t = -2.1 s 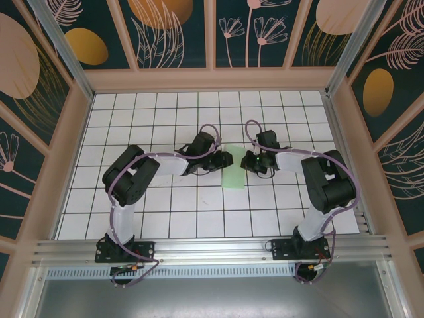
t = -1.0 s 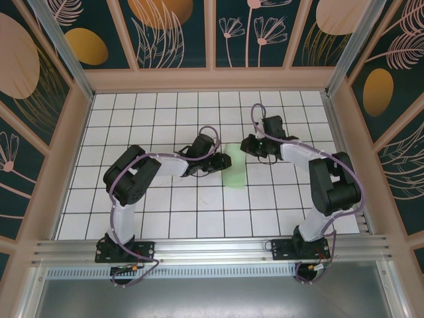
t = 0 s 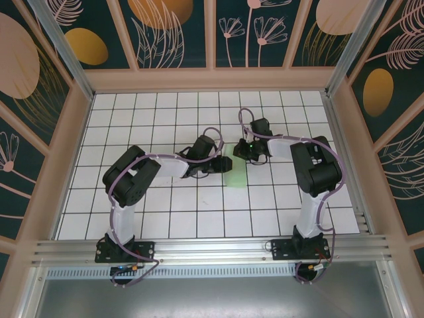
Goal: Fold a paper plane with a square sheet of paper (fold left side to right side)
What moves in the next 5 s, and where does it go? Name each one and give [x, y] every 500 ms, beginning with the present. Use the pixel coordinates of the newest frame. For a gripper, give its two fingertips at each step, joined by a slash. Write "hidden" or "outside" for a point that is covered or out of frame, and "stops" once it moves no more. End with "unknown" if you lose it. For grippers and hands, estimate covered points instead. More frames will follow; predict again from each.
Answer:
robot's left gripper: [225, 166]/[231, 166] [224, 170]/[230, 171] [221, 174]/[227, 175] [226, 164]/[232, 164] [226, 167]/[232, 168] [227, 170]/[232, 171] [227, 172]/[233, 173] [229, 176]/[234, 178] [231, 179]/[236, 181] [233, 183]/[239, 186] [235, 188]/[241, 191]

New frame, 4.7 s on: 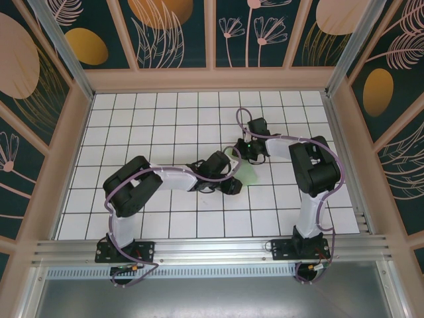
robot's left gripper: [234, 186]/[240, 188] [236, 185]/[242, 188] [239, 177]/[246, 180] [235, 180]/[242, 183] [235, 184]/[241, 187] [235, 191]/[241, 195] [233, 177]/[240, 180] stops
robot's right gripper: [233, 154]/[235, 155] [233, 154]/[234, 154] [233, 154]/[234, 155] [233, 154]/[234, 154] [233, 154]/[235, 155] [233, 154]/[234, 154] [233, 154]/[234, 154] [233, 154]/[234, 154] [240, 134]/[243, 135] [252, 163]/[253, 163] [247, 174]/[248, 175]

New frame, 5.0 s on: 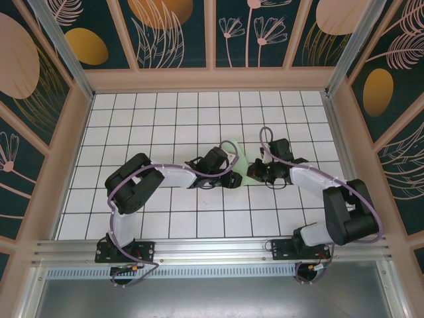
robot's left gripper: [233, 179]/[240, 181] [234, 177]/[242, 180] [235, 164]/[243, 166] [231, 164]/[241, 166] [227, 160]/[238, 161] [218, 149]/[229, 149] [223, 147]/[230, 147] [231, 152]/[238, 152] [228, 149]/[237, 150] [226, 145]/[236, 145] [208, 133]/[219, 132]

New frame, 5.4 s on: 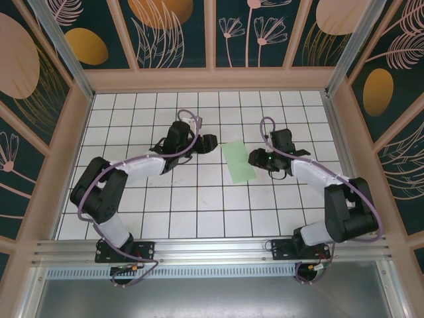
robot's left gripper: [207, 140]/[217, 140] [214, 159]/[223, 158] [215, 159]/[224, 158] [215, 160]/[224, 159] [215, 162]/[223, 161] [215, 161]/[223, 161] [215, 160]/[223, 161] [219, 170]/[230, 176] [232, 175]/[245, 183] [235, 174]/[249, 183] [238, 178]/[244, 182]
robot's right gripper: [251, 160]/[259, 162] [248, 161]/[257, 164] [245, 154]/[252, 157] [244, 155]/[249, 157] [243, 156]/[247, 158] [243, 159]/[246, 161] [243, 162]/[244, 162] [239, 163]/[240, 164] stops

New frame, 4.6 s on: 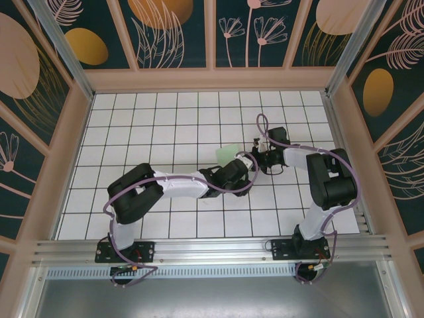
robot's left gripper: [235, 175]/[247, 184] [239, 179]/[243, 181] [241, 179]/[242, 179] [238, 176]/[239, 177] [238, 175]/[240, 176] [235, 174]/[237, 175] [233, 170]/[236, 172] [229, 169]/[232, 171] [227, 168]/[230, 170] stops
robot's right gripper: [239, 165]/[239, 165] [240, 165]/[240, 166] [240, 162]/[243, 164] [251, 158]/[254, 160] [246, 176]/[246, 176] [243, 179]/[244, 179] stops

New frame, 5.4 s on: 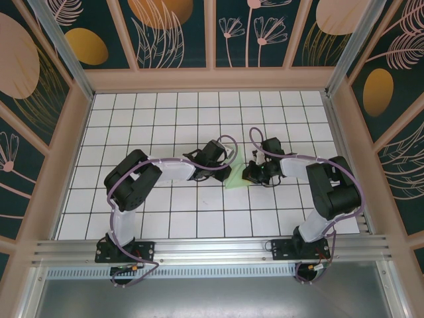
robot's left gripper: [225, 170]/[228, 172] [225, 170]/[227, 171] [224, 170]/[227, 171] [224, 171]/[226, 171] [224, 171]/[226, 171] [225, 171]/[226, 171] [224, 171]/[225, 171] [224, 171]/[224, 171] [223, 170]/[224, 171] [219, 163]/[226, 166] [232, 174]/[236, 176]
robot's right gripper: [243, 178]/[244, 179] [243, 179]/[244, 179] [242, 178]/[244, 179] [244, 172]/[246, 173] [238, 167]/[240, 168] [234, 166]/[236, 167] [234, 169]/[235, 170] stops

